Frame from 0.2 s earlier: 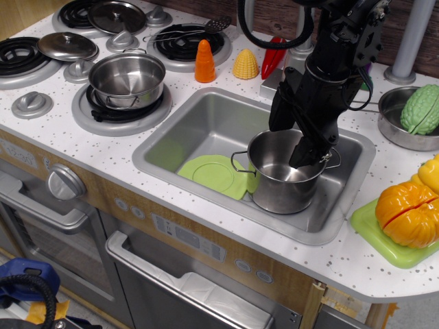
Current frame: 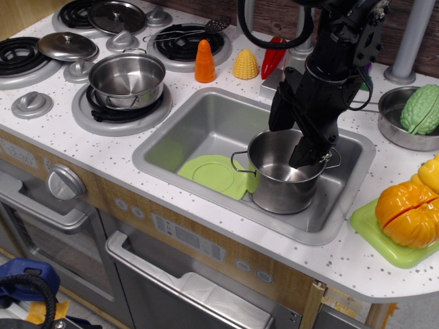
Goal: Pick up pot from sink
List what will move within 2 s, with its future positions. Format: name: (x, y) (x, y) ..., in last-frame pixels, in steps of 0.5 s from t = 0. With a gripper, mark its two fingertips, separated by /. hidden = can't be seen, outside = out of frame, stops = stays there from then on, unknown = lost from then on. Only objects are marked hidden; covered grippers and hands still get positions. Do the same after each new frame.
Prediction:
tall steel pot: (285, 171) (285, 171) (284, 171) (276, 171) (259, 173)
black robot gripper: (275, 128)/(296, 165) (269, 155)/(286, 190) (267, 174)/(279, 207) (267, 181)/(275, 210) (264, 187)/(269, 208)

